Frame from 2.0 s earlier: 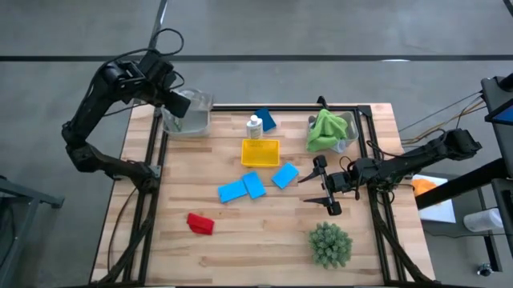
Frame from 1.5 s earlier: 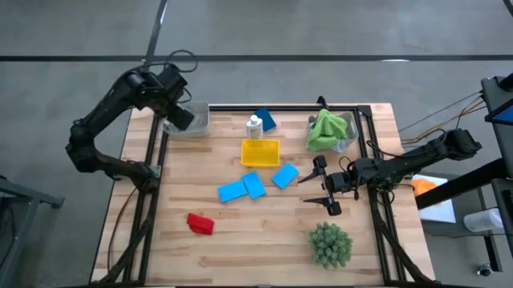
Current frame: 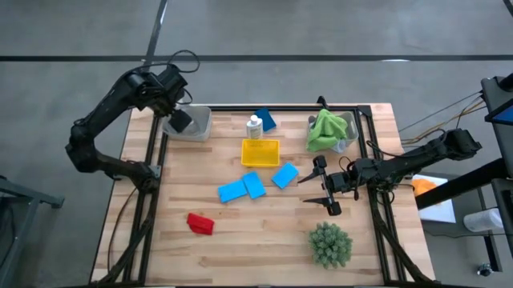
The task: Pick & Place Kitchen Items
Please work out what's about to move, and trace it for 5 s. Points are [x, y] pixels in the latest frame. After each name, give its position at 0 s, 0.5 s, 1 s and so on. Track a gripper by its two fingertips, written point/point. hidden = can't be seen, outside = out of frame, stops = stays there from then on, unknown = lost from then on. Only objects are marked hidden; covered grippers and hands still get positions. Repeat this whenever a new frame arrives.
small white bottle: [254, 128] [254, 128] [254, 128] [254, 128] [254, 128] [254, 128] [254, 128] [252, 128] [232, 141] [218, 142] [215, 143]
robot's left gripper: [167, 108]/[178, 118] [187, 104]/[190, 115] [205, 152]/[203, 163] [212, 160]/[210, 171] [215, 150]/[216, 160] [214, 148]/[216, 158] [214, 149]/[216, 159] [212, 143]/[215, 152] [210, 137]/[214, 146] [211, 140]/[215, 149] [216, 134]/[222, 147]
robot's right gripper: [303, 200]/[298, 184] [299, 201]/[295, 184] [275, 181]/[275, 164] [262, 143]/[263, 129] [255, 129]/[258, 118] [253, 124]/[258, 113] [251, 124]/[255, 114] [249, 123]/[250, 119] [231, 133]/[231, 128] [214, 135]/[214, 130] [212, 136]/[212, 132]

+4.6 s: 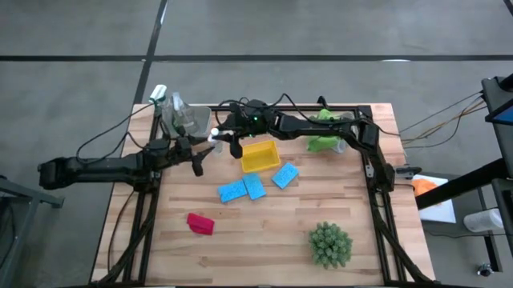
small white bottle: [216, 142] [215, 143] [214, 143] [214, 142] [213, 140] [212, 138] [205, 127] [201, 119] [200, 114] [199, 108] [200, 112]
robot's left gripper: [210, 138]/[215, 147] [218, 133]/[225, 146] [219, 131]/[224, 139] [220, 129]/[224, 137] [219, 129]/[223, 135] [217, 126]/[220, 131] [210, 118]/[215, 122] [200, 102]/[206, 105] [202, 93]/[208, 95] [199, 96]/[205, 98] [202, 101]/[211, 104]
robot's right gripper: [213, 135]/[213, 131] [212, 137]/[212, 132] [212, 139]/[212, 134] [212, 139]/[212, 134] [211, 138]/[211, 131] [207, 137]/[206, 118] [244, 151]/[240, 130] [287, 160]/[286, 139] [297, 165]/[296, 144] stops

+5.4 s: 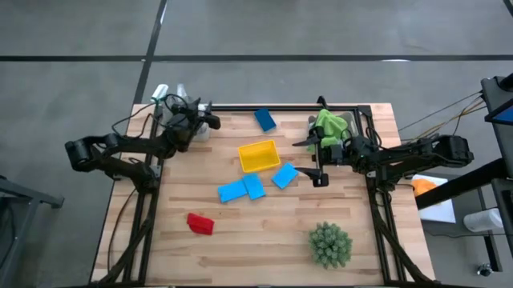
clear plastic bottle: [185, 108] [183, 106] [183, 109] [182, 110] [177, 109] [178, 110] [178, 110] [176, 106] [180, 115] stops
robot's left gripper: [201, 98]/[212, 102] [198, 96]/[210, 101] [200, 104]/[211, 109] [194, 103]/[210, 109] [194, 104]/[212, 111] [195, 107]/[214, 117] [195, 103]/[213, 112] [192, 99]/[209, 109] [197, 110]/[214, 119] [196, 113]/[214, 122] [199, 118]/[216, 128]
robot's right gripper: [294, 166]/[293, 145] [294, 167]/[292, 146] [294, 167]/[292, 146] [293, 167]/[292, 146] [293, 167]/[291, 147] [293, 167]/[291, 146] [277, 166]/[275, 145] stops

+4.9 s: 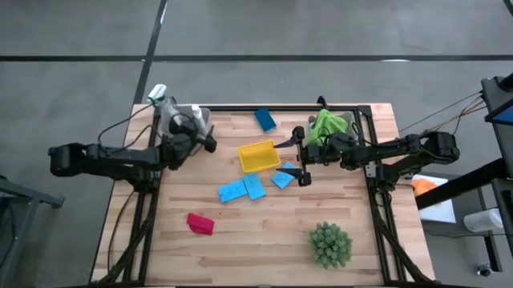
robot's left gripper: [196, 117]/[214, 126] [207, 123]/[222, 133] [207, 113]/[224, 124] [208, 98]/[227, 112] [232, 122]/[240, 145] [212, 132]/[218, 154] [211, 138]/[217, 160] [217, 159]/[215, 182] [199, 193]/[194, 213] [203, 211]/[199, 231] [199, 212]/[197, 232]
robot's right gripper: [276, 168]/[274, 148] [275, 166]/[273, 146] [274, 165]/[273, 146] [274, 165]/[273, 145] [275, 165]/[274, 145] [284, 170]/[282, 149] [265, 163]/[266, 145] [259, 182]/[257, 162] [268, 196]/[264, 176] stops

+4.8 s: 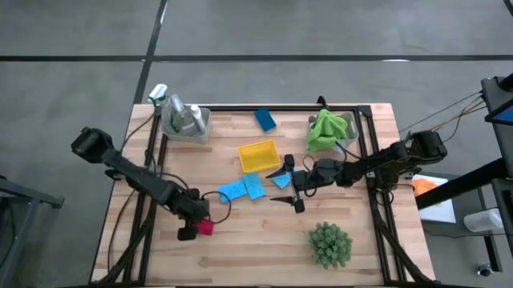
red cloth: [201, 225] [203, 227] [212, 220] [236, 192] [256, 170] [261, 176] [262, 181] [270, 184] [279, 177] [295, 159] [317, 134]
robot's left gripper: [200, 212]/[197, 232] [198, 214]/[198, 226] [204, 222]/[204, 223] [231, 187]/[231, 187] [249, 168]/[249, 168] [248, 183]/[248, 183] [252, 180]/[252, 180] [258, 179]/[258, 179] [249, 173]/[249, 178] [230, 158]/[231, 163] [229, 157]/[230, 162]
robot's right gripper: [270, 198]/[266, 178] [270, 199]/[266, 179] [270, 200]/[266, 180] [276, 204]/[269, 184] [274, 200]/[269, 179] [274, 189]/[272, 169] [268, 194]/[264, 173] [261, 188]/[260, 183] [270, 187]/[270, 186] [293, 161]/[293, 161] [313, 127]/[313, 127]

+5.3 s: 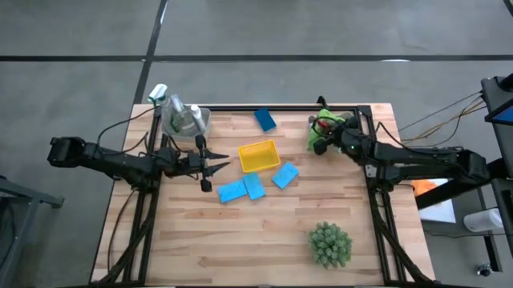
red cloth: [326, 126] [325, 129] [329, 130] [324, 131] [322, 127] [323, 124] [328, 124] [333, 126] [341, 133] hidden [350, 133]
robot's right gripper: [320, 124]/[320, 124] [316, 126]/[322, 122] [315, 123]/[328, 115] [316, 132]/[330, 124] [318, 138]/[331, 130] [317, 124]/[331, 117] [321, 125]/[335, 118] [332, 133]/[347, 125] [328, 130]/[341, 121] [300, 139]/[310, 127] [278, 176]/[281, 161]

